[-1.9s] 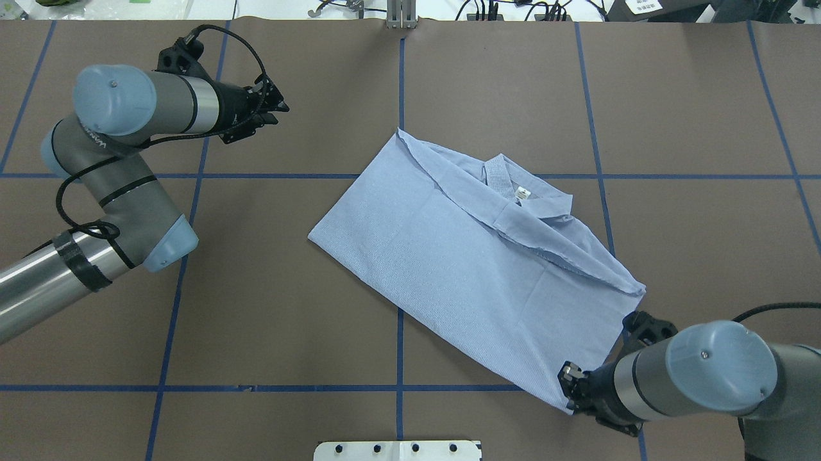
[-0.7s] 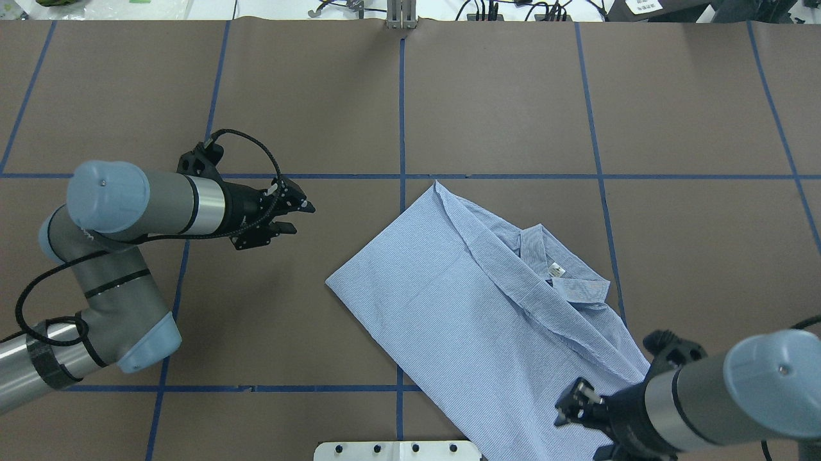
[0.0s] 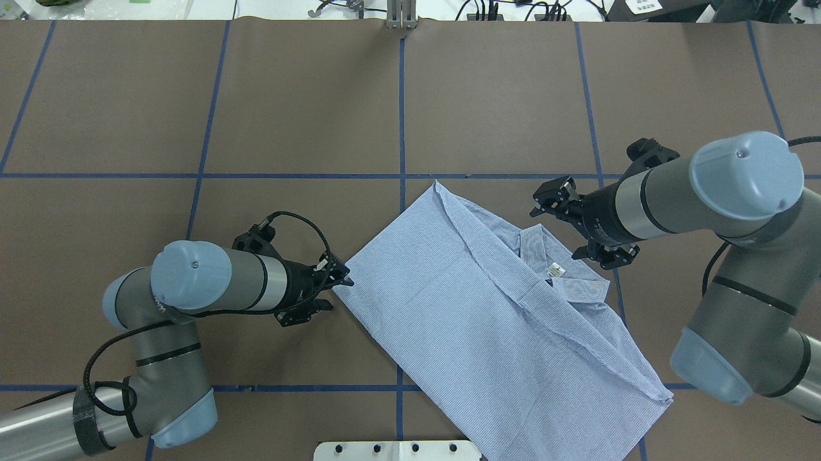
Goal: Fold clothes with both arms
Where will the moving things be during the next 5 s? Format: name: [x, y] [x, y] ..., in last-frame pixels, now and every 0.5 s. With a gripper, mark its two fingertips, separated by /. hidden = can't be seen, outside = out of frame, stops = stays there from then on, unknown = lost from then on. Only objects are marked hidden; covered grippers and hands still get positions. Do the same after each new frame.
light blue striped shirt: [502, 330] [499, 329] [482, 316] [466, 304] [438, 277] [404, 241] stops
robot's left gripper: [331, 304]/[350, 282] [337, 305]/[352, 288] [346, 293]/[346, 293] [335, 259]/[335, 259] [316, 159]/[316, 159] [320, 112]/[327, 107] [287, 120]/[305, 106] [232, 128]/[250, 113] [213, 134]/[231, 120] stops
robot's right gripper: [534, 215]/[573, 253] [537, 206]/[574, 243] [538, 206]/[575, 243] [538, 207]/[575, 244] [539, 204]/[575, 241] [523, 202]/[560, 239] [467, 214]/[506, 246] [440, 264]/[489, 271] [429, 267]/[475, 260] [440, 264]/[485, 253] [477, 257]/[522, 244]

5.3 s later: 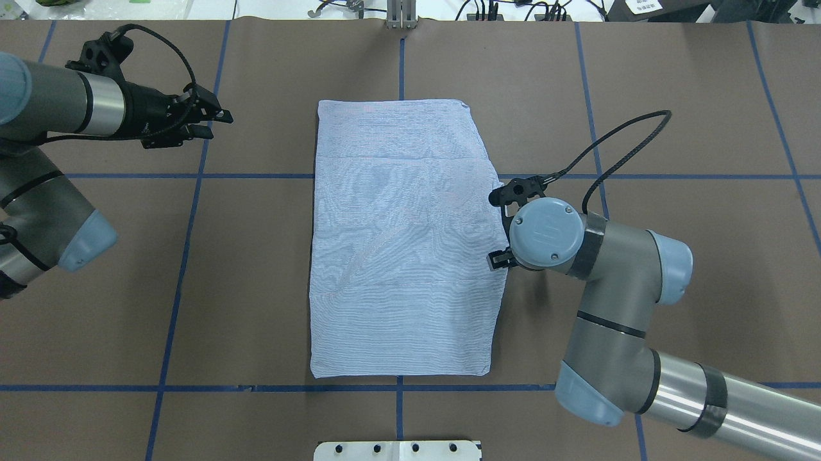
robot's left gripper: [213, 133]/[231, 119] [214, 132]/[233, 116] [214, 132]/[233, 116] [213, 130]/[232, 115] [212, 130]/[231, 114] [209, 132]/[228, 116] [208, 131]/[227, 115] [208, 131]/[228, 115] [205, 133]/[224, 117] [213, 151]/[230, 131] [266, 268]/[281, 245]
robot's right gripper: [507, 261]/[553, 247] [516, 264]/[564, 253] [472, 279]/[518, 300] [451, 317]/[482, 358] [453, 335]/[480, 379] [458, 340]/[478, 383] [459, 348]/[476, 383] [465, 358]/[471, 371] [465, 358]/[466, 360] stops

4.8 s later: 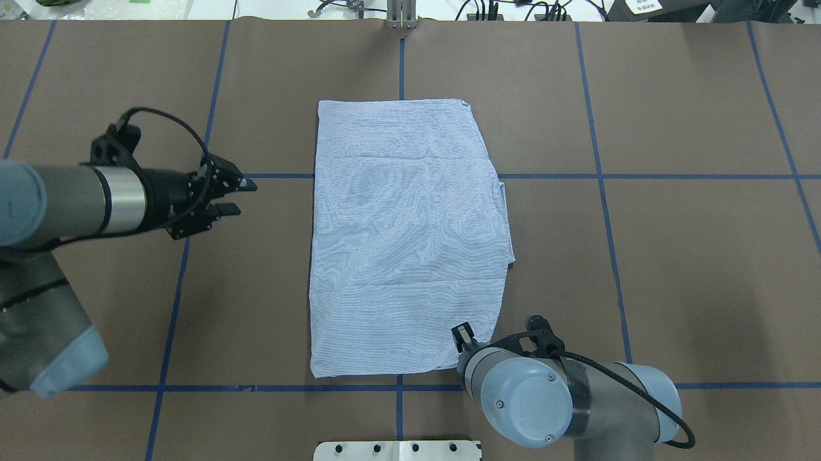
light blue striped shirt: [405, 241] [405, 241] [405, 241] [405, 241] [405, 242] [412, 249] [418, 259] [415, 240] [412, 219] [408, 198] [401, 187]
robot's left gripper: [239, 207]/[254, 186] [282, 311]/[297, 289] [300, 348]/[316, 327] [308, 362]/[322, 343] [314, 360]/[317, 356] [323, 359]/[323, 359] [331, 352]/[331, 351] [327, 237]/[327, 236] [318, 182]/[318, 181] [320, 152]/[321, 152] [284, 108]/[297, 92]
robot's right gripper: [465, 357]/[466, 358] [463, 357]/[464, 358] [462, 357]/[463, 359] [460, 358]/[461, 360] [462, 358]/[462, 359] [473, 359]/[474, 361] [496, 353]/[497, 355] [489, 246]/[490, 249] [477, 170]/[478, 171] [463, 143]/[464, 145] [458, 104]/[472, 120]

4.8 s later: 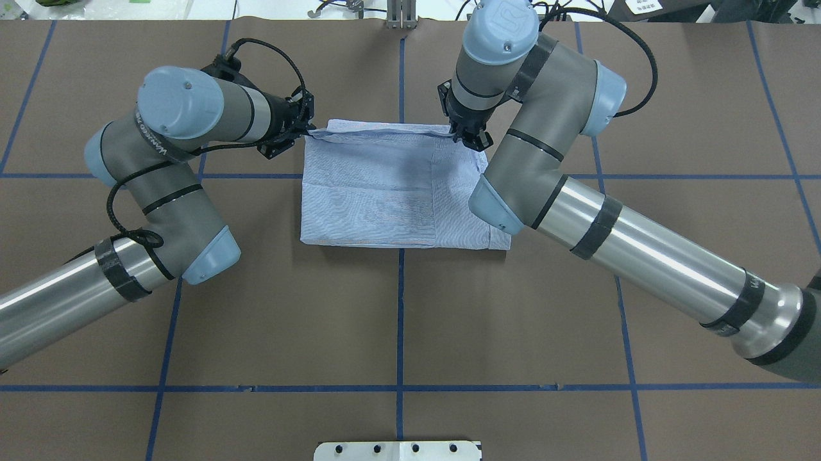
robot's left gripper: [308, 130]/[311, 126] [263, 94]/[288, 65] [228, 79]/[264, 52] [126, 81]/[170, 77] outside/[30, 101] outside outside outside outside outside outside
robot's right gripper: [455, 132]/[459, 138] [474, 71]/[500, 96] [528, 54]/[566, 79] [628, 58]/[672, 73] [751, 68]/[799, 74] outside outside outside outside outside outside

